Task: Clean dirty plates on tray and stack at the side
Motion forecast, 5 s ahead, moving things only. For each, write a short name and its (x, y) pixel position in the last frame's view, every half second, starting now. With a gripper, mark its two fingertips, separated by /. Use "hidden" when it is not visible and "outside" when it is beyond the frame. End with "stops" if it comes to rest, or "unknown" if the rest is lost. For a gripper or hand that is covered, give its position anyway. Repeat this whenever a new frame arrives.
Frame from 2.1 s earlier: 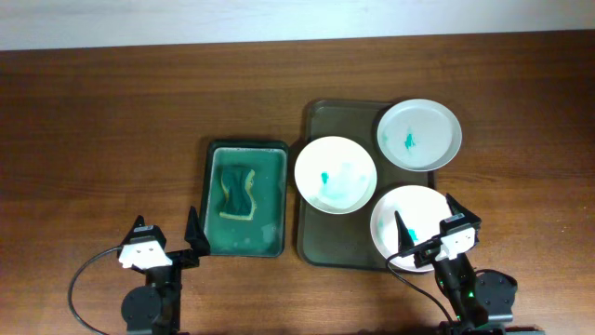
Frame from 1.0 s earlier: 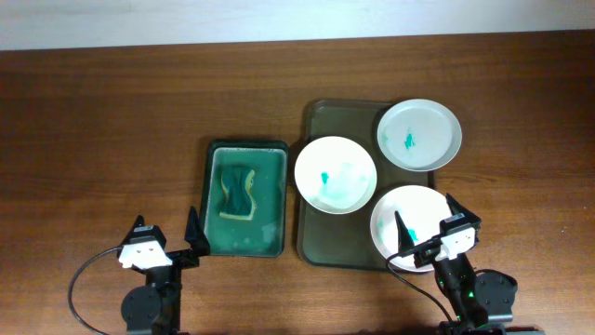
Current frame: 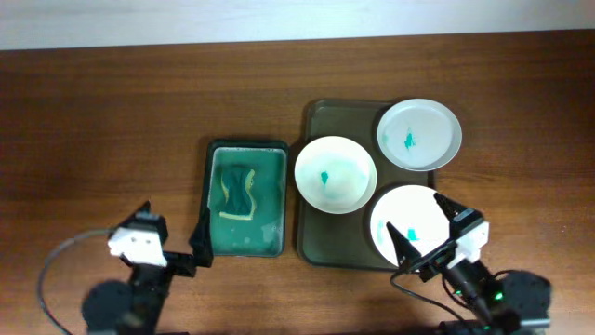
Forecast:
green and yellow sponge: (237, 193) (237, 193) (237, 193) (239, 195) (238, 204) (238, 203) (238, 205) (254, 181) (275, 150) (317, 151) (325, 169)
robot's left gripper: (149, 202)/(204, 207) (159, 175)/(209, 176) (223, 196)/(251, 197) (244, 210)/(244, 210) (224, 198)/(255, 196) (237, 192)/(237, 192) (222, 195)/(254, 194) (239, 207)/(239, 207) (272, 144)/(272, 144) (312, 145)/(312, 145) (349, 176)/(349, 176)
robot's right gripper: (390, 222)/(434, 194) (383, 159)/(421, 146) (375, 167)/(405, 164) (378, 168)/(402, 166) (380, 172)/(405, 170) (381, 172)/(405, 170) (380, 175)/(406, 174) (392, 175)/(404, 176) (372, 178)/(383, 179) (378, 177)/(378, 177) (384, 180)/(384, 180)

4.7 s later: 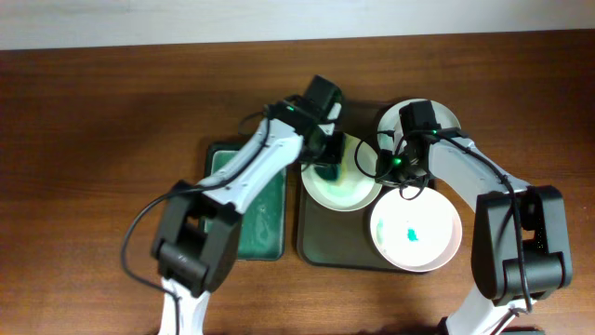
green and yellow sponge: (330, 161) (322, 175) (342, 178) (361, 184) (337, 185) (312, 172) (263, 179) (236, 193) (241, 202) (244, 209) (244, 209)
cream white plate: (341, 173) (343, 175) (347, 175) (350, 177) (345, 178) (342, 178) (343, 178) (347, 174) (355, 168) (362, 165) (367, 170)
robot's left gripper: (334, 157)/(334, 157) (330, 178)/(330, 178) (345, 163)/(345, 163) (367, 178)/(367, 178) (353, 190)/(353, 190) (317, 167)/(317, 167) (266, 144)/(266, 144) (245, 204)/(245, 204) (233, 193)/(275, 188) (232, 188)/(277, 183) (232, 188)/(277, 183)
robot's right gripper: (382, 179)/(382, 179) (384, 180)/(384, 180) (387, 180)/(387, 180) (388, 181)/(389, 181) (383, 182)/(383, 182) (382, 182)/(384, 182) (382, 183)/(384, 183) (382, 181)/(387, 181) (387, 173)/(387, 173) (403, 161)/(403, 161) (396, 165)/(396, 165)

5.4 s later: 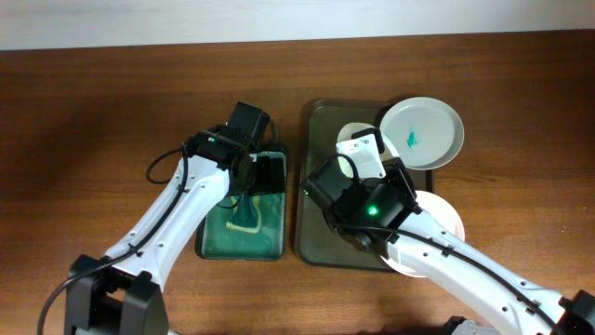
cream white plate: (368, 164) (368, 162) (368, 162) (368, 162) (368, 161) (404, 161) (493, 159) (507, 182) stops
pinkish white plate: (418, 234) (418, 234) (418, 234) (418, 234) (418, 234) (418, 234) (418, 234) (418, 234) (418, 234) (409, 225) (374, 208)
robot's right gripper: (398, 161)/(398, 161) (397, 160)/(397, 160) (397, 160)/(397, 160) (397, 160)/(397, 160) (397, 159)/(397, 159) (389, 157)/(389, 157) (530, 171)/(530, 171) (531, 195)/(544, 215) (455, 184)/(481, 197) (454, 243)/(461, 247) (406, 224)/(406, 224)

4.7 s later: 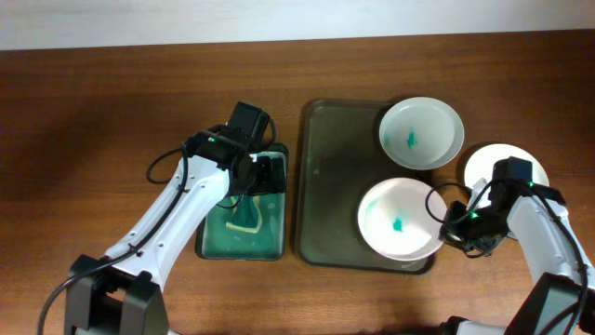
green and yellow sponge: (244, 209) (244, 209) (244, 209) (245, 208) (249, 216) (245, 201) (242, 210) (242, 211) (255, 184) (309, 171) (343, 195)
pinkish white plate: (403, 219) (355, 200) (355, 201) (354, 202) (354, 202) (354, 202) (354, 202) (354, 202) (354, 202) (356, 200) (349, 197)
robot's left gripper: (232, 188)/(277, 183) (232, 188)/(277, 183) (235, 193)/(270, 190) (241, 194)/(247, 194) (245, 223)/(256, 222) (236, 200)/(256, 199) (247, 206)/(247, 206) (238, 205)/(252, 205) (244, 200)/(244, 200) (312, 162)/(312, 162) (357, 192)/(357, 192)
robot's right gripper: (440, 238)/(440, 238) (389, 212)/(395, 214) (387, 187)/(404, 189) (388, 191)/(405, 194) (388, 191)/(405, 193) (388, 190)/(405, 193) (388, 190)/(405, 193) (392, 191)/(409, 194) (391, 194)/(406, 196) (396, 201)/(398, 201) (387, 204)/(387, 204)

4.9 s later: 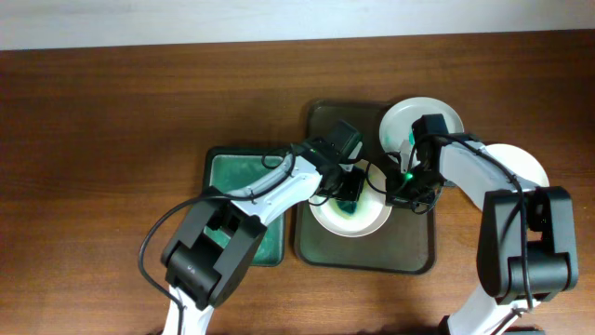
green and yellow sponge: (350, 195) (316, 197) (335, 207) (343, 210) (299, 190) (247, 201) (235, 208) stops
pinkish white plate: (351, 197) (344, 197) (344, 197) (343, 197) (341, 197) (343, 197) (343, 197) (363, 192) (374, 189) (366, 185) (367, 180)
robot's left gripper: (354, 191)/(354, 191) (313, 187)/(313, 187) (366, 196)/(366, 196) (336, 204)/(336, 204) (305, 181)/(305, 181) (234, 172)/(234, 172) (228, 205)/(255, 202) (201, 186)/(249, 174) stops
robot's right gripper: (387, 204)/(387, 204) (382, 205)/(383, 205) (384, 205)/(384, 205) (381, 205)/(381, 205) (381, 205)/(381, 205) (381, 205)/(381, 205) (380, 204)/(382, 204) (405, 189)/(405, 189) (415, 194)/(415, 194) (401, 180)/(401, 180) (403, 173)/(403, 173)

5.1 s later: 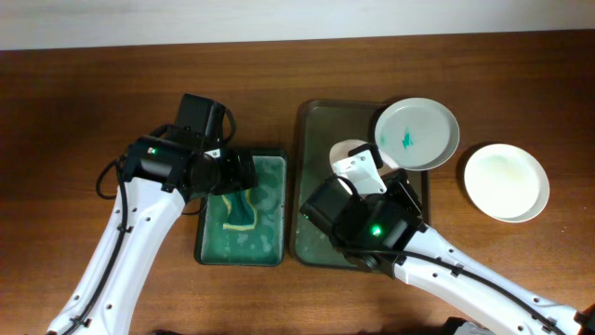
pinkish white plate: (367, 180) (367, 180) (367, 180) (367, 180) (414, 180) (472, 180) (524, 181) (512, 186) stops
pale blue plate: (416, 134) (416, 134) (416, 134) (416, 134) (416, 134) (416, 134) (416, 134) (417, 134) (419, 136) (383, 166) (343, 185)
robot's right gripper: (402, 172)/(402, 172) (397, 168)/(398, 168) (398, 168)/(398, 168) (397, 168)/(397, 167) (393, 171)/(394, 171) (475, 168)/(475, 168) (549, 215)/(550, 217) (474, 137)/(493, 146) (457, 145)/(458, 145) (417, 181)/(417, 181) (384, 184)/(394, 186)

